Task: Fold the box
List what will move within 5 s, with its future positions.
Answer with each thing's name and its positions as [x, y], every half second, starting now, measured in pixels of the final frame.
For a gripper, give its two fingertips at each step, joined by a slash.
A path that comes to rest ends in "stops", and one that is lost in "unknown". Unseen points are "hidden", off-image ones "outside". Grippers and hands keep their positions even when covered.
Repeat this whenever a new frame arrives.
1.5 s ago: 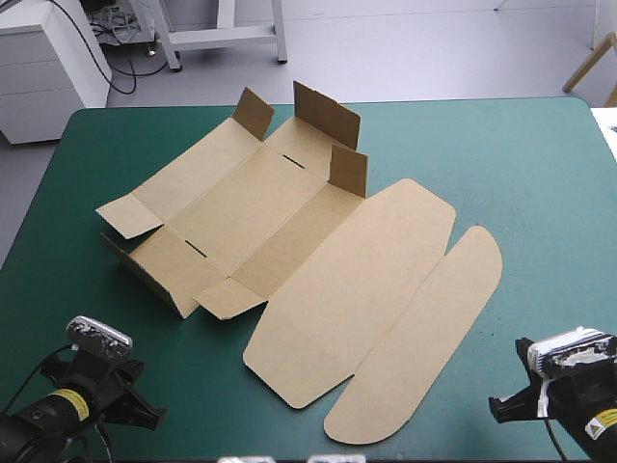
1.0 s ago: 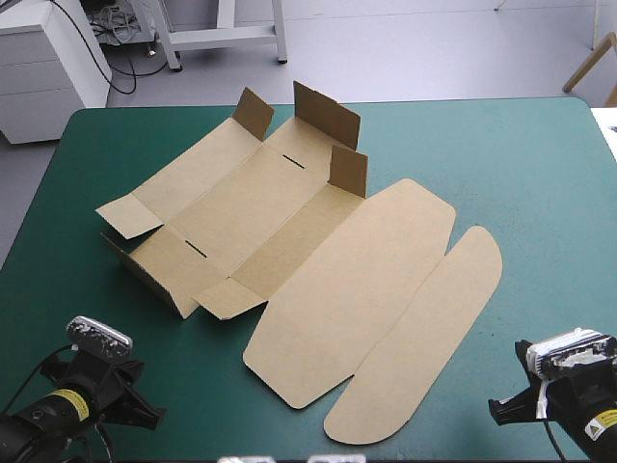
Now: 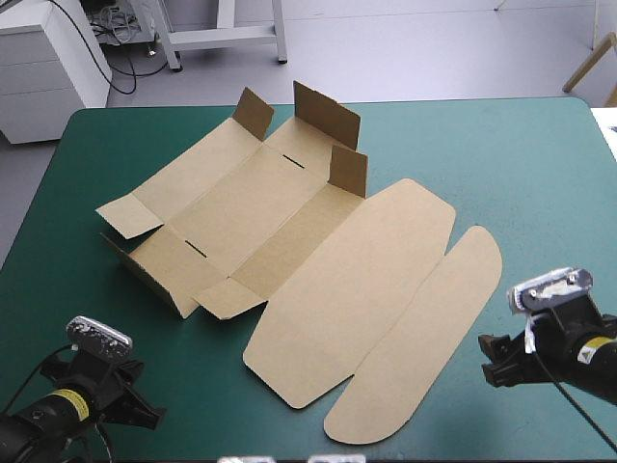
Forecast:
right gripper: [480, 338]/[540, 315] [449, 253]/[492, 233] [418, 170]/[444, 152] [373, 157]/[392, 142] [344, 152]/[358, 138] [338, 160]/[350, 146] [333, 164]/[345, 153] [331, 172]/[341, 163] [332, 173]/[338, 169] [334, 169]/[339, 165] [328, 168]/[331, 163]

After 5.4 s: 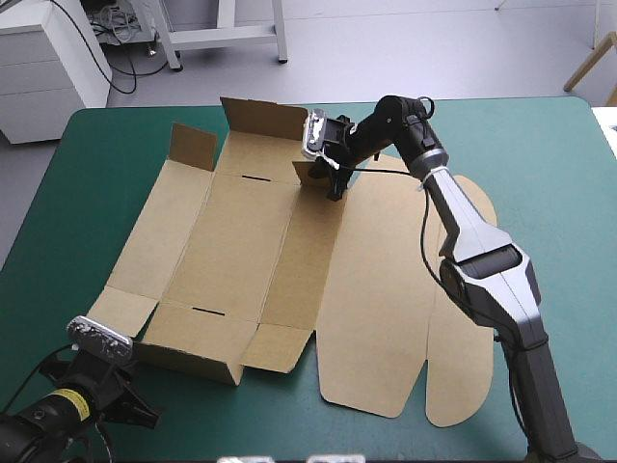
brown cardboard box: [305, 263] [308, 263] [304, 272] [299, 288] stops
left gripper: [126, 367]/[133, 370] [126, 367]/[133, 370] [126, 367]/[133, 370] [126, 367]/[133, 370] [126, 367]/[133, 370] [126, 367]/[133, 370] [126, 367]/[133, 371] [126, 364]/[133, 368] [120, 334]/[127, 338] [119, 303]/[125, 307] [137, 264]/[139, 270]
right gripper: [309, 175]/[312, 170] [314, 175]/[317, 170] [307, 181]/[310, 176] [292, 198]/[294, 194] [292, 203]/[294, 193] [291, 208]/[296, 182] [303, 186]/[315, 160] [340, 157]/[362, 136] [392, 145]/[422, 127] [441, 148]/[480, 131] [475, 220]/[521, 204]

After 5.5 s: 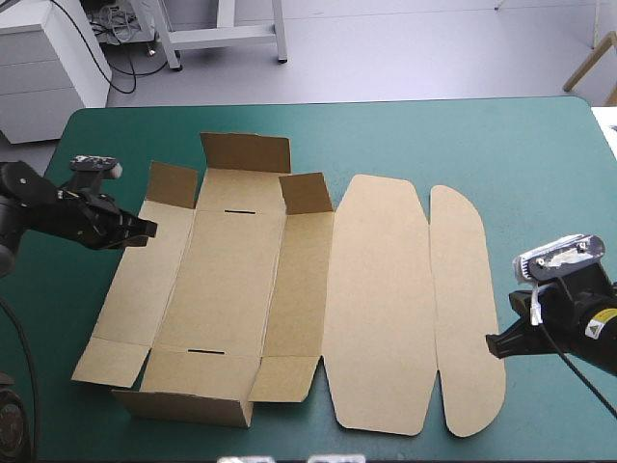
brown cardboard box: [299, 288] [299, 288] [299, 288] [299, 288] [299, 288] [301, 288] [311, 286] [326, 284] [335, 284] [344, 284] [347, 284]
left gripper: [156, 225]/[154, 232] [86, 225]/[85, 232] [62, 231]/[35, 251] [78, 254]/[40, 279] [117, 281]/[84, 303] [151, 289]/[120, 305] [169, 291]/[139, 303] [187, 290]/[157, 302] [203, 288]/[171, 303] [217, 287]/[184, 304] [207, 296]/[192, 304]
right gripper: [510, 295]/[563, 280] [518, 316]/[571, 298] [521, 323]/[574, 304] [522, 322]/[575, 303] stops

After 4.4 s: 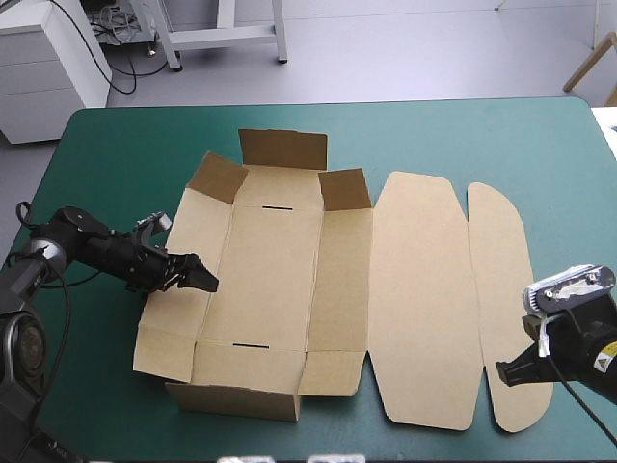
brown cardboard box: [343, 284] [347, 284] [349, 288] [349, 289] [352, 281] [363, 290] [361, 297] [358, 312] [347, 317] stops
left gripper: [218, 287]/[183, 304] [208, 295]/[191, 304] [201, 299]/[195, 302] [200, 265]/[194, 267] [210, 206]/[205, 204] [255, 190]/[252, 186] [291, 187]/[289, 182] [307, 191]/[307, 185] [292, 205]/[292, 199] stops
right gripper: [523, 318]/[576, 299] [523, 318]/[576, 299] [523, 317]/[576, 298] [523, 311]/[576, 294] [525, 285]/[579, 268] [528, 272]/[581, 255] [530, 270]/[583, 253] [542, 266]/[596, 251] [541, 271]/[594, 257] [535, 262]/[563, 254] [513, 185]/[521, 181]

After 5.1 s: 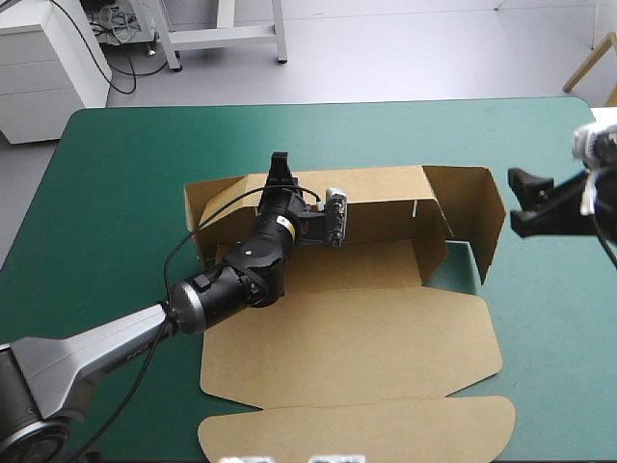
right gripper: [509, 173]/[515, 169] [464, 102]/[469, 97] [444, 104]/[447, 99] [438, 150]/[442, 145] [444, 175]/[447, 169] [443, 201]/[445, 195] [433, 227]/[435, 221] [426, 241]/[428, 235] [408, 253]/[410, 248] [394, 244]/[399, 238] [408, 232]/[422, 224]

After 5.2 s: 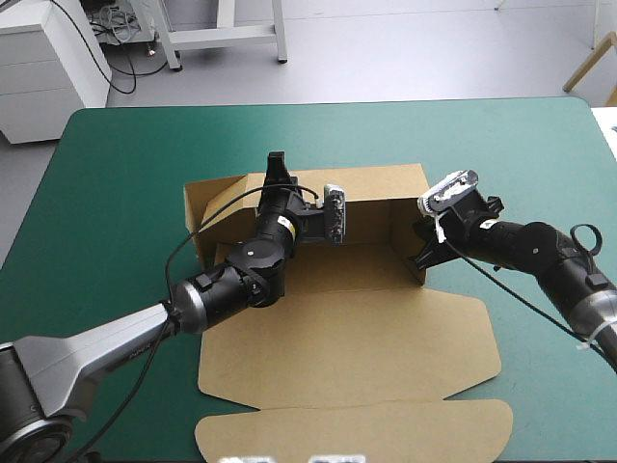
brown cardboard box: [337, 323] [338, 320] [339, 325] [343, 326] [344, 327] [344, 327] [344, 327] [346, 326] [358, 320] [373, 316] [370, 307]
left gripper: [291, 205]/[291, 199] [291, 224]/[292, 182] [321, 264]/[324, 209] [345, 308]/[348, 247] [320, 293]/[303, 234] [259, 244]/[215, 199] [197, 215]/[141, 186] [159, 205]/[98, 184] [156, 210]/[94, 191] stops
right gripper: [413, 228]/[430, 219] [416, 224]/[423, 220] [407, 230]/[414, 225] [405, 231]/[412, 226] [405, 231]/[412, 227] [405, 231]/[412, 227] [405, 231]/[412, 227] [407, 229]/[414, 224] [422, 214]/[429, 210] [433, 207]/[439, 203] [414, 187]/[421, 184]

